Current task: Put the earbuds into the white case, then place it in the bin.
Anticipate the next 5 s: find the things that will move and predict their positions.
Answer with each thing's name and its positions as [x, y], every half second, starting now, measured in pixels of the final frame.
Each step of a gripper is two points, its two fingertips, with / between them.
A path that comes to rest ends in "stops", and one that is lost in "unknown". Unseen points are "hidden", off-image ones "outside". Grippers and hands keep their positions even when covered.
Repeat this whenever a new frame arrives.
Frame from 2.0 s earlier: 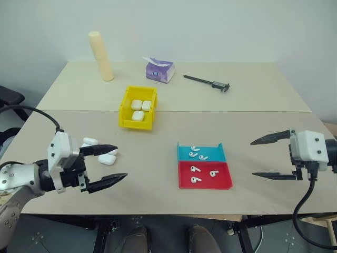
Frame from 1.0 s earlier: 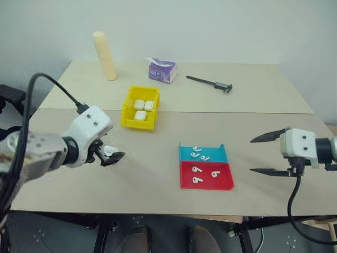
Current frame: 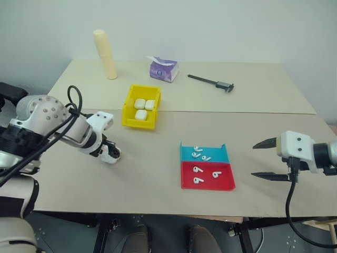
white earbud charging case: [108, 157] [108, 157] [108, 157] [110, 156] [118, 141] [137, 125] [159, 141] [156, 150] [153, 158] stops
left gripper: [105, 147]/[119, 155] [103, 154]/[118, 160] [104, 155]/[120, 161] [105, 155]/[121, 160] [111, 140]/[126, 148] [130, 122]/[146, 136] [152, 135]/[171, 149] [149, 144]/[167, 159] [147, 152]/[164, 167] stops
right gripper: [252, 148]/[251, 174] [252, 150]/[250, 176] [253, 153]/[250, 179] [253, 153]/[250, 178] [254, 147]/[251, 173] [243, 144]/[243, 172] [215, 158]/[220, 184] [205, 163]/[209, 185] [196, 168]/[199, 186] [194, 171]/[196, 186] [192, 172]/[194, 186]

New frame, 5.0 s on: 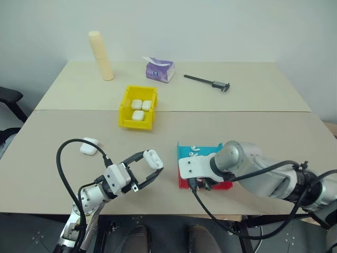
white earbud charging case: [153, 160] [153, 160] [153, 161] [153, 161] [158, 152] [166, 141] [172, 140] [173, 140] [175, 139] [167, 142] [158, 145]
white earbud: hidden hidden hidden hidden hidden [196, 126] [191, 116] [178, 129] [176, 126] [168, 132] [158, 139]
left gripper: [147, 153]/[163, 168] [147, 154]/[163, 169] [147, 154]/[163, 169] [148, 154]/[163, 169] [152, 145]/[169, 163] [160, 133]/[178, 154] [165, 133]/[184, 156] [167, 132]/[185, 157] [168, 131]/[186, 156] [161, 135]/[178, 157] [152, 138]/[167, 159]
right gripper: [192, 172]/[194, 186] [192, 174]/[194, 185] [193, 177]/[194, 183] [193, 177]/[194, 182] [196, 156]/[195, 162] [195, 121]/[193, 130] [188, 110]/[187, 121] [175, 123]/[174, 135] [173, 120]/[173, 132] [182, 117]/[181, 134] [193, 114]/[192, 136]

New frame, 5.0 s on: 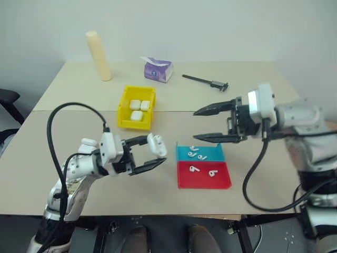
white earbud charging case: [157, 145] [147, 166] [149, 167] [149, 168] [149, 168] [149, 168] [149, 169] stops
white earbud: [157, 139] [148, 160] [149, 161] [150, 161] [150, 162] [150, 162] [150, 163] [150, 164] stops
left gripper: [151, 139]/[166, 159] [143, 158]/[154, 177] [145, 160]/[157, 178] [145, 160]/[156, 178] [145, 160]/[157, 179] [145, 160]/[157, 179] [145, 161]/[157, 179] stops
right gripper: [193, 114]/[193, 137] [195, 131]/[200, 147] [190, 137]/[194, 150] [190, 140]/[193, 152] [189, 141]/[193, 152] [190, 143]/[193, 152] [190, 143]/[193, 152] [191, 144]/[193, 152] stops

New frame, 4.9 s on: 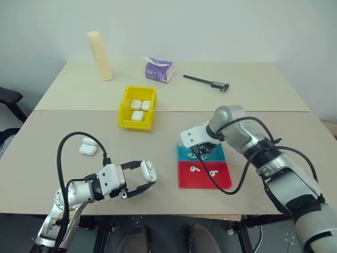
white earbud charging case: [148, 171] [149, 171] [149, 172] [150, 172] [155, 152] [168, 139] [180, 132] [179, 116] [180, 125] [182, 137] [182, 137]
white earbud: [149, 166] [150, 166] [150, 166] [150, 166] [156, 146] [170, 133] [182, 126] [181, 110] [182, 119] [183, 130] [185, 130]
white earbud: hidden hidden hidden hidden [204, 108] [201, 114] [193, 125] [190, 130] [191, 130] [191, 131] [187, 138]
left gripper: [145, 163]/[156, 182] [145, 163]/[156, 182] [146, 164]/[156, 182] [146, 164]/[157, 182] [150, 145]/[165, 164] [162, 133]/[179, 154] [174, 125]/[191, 149] [172, 111]/[188, 134] [174, 119]/[190, 142] [176, 130]/[192, 153] [177, 130]/[193, 154]
right gripper: [192, 146]/[194, 152] [192, 145]/[194, 152] [192, 146]/[194, 151] [192, 146]/[194, 151] [201, 117]/[199, 124] [201, 110]/[197, 119] [193, 120]/[188, 131] [190, 125]/[186, 136] [191, 125]/[187, 135] [192, 127]/[187, 137] [188, 133]/[184, 144]

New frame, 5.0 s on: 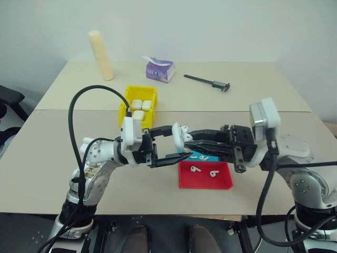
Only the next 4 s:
white earbud charging case: [182, 137] [182, 136] [184, 136] [190, 136] [187, 130] [160, 93] [142, 88] [139, 104] [139, 110]
left gripper: [177, 130]/[193, 154] [176, 129]/[193, 153] [178, 128]/[193, 151] [184, 127]/[197, 149] [180, 121]/[193, 141] [153, 89]/[167, 101] [134, 88]/[149, 93] [133, 101]/[150, 115] [132, 114]/[148, 135]
right gripper: [188, 133]/[184, 144] [191, 134]/[189, 148] [194, 126]/[193, 139] [185, 129]/[183, 136] [185, 126]/[184, 129] [199, 112]/[198, 115] [207, 113]/[205, 115] [221, 129]/[220, 131] [233, 140]/[232, 142]

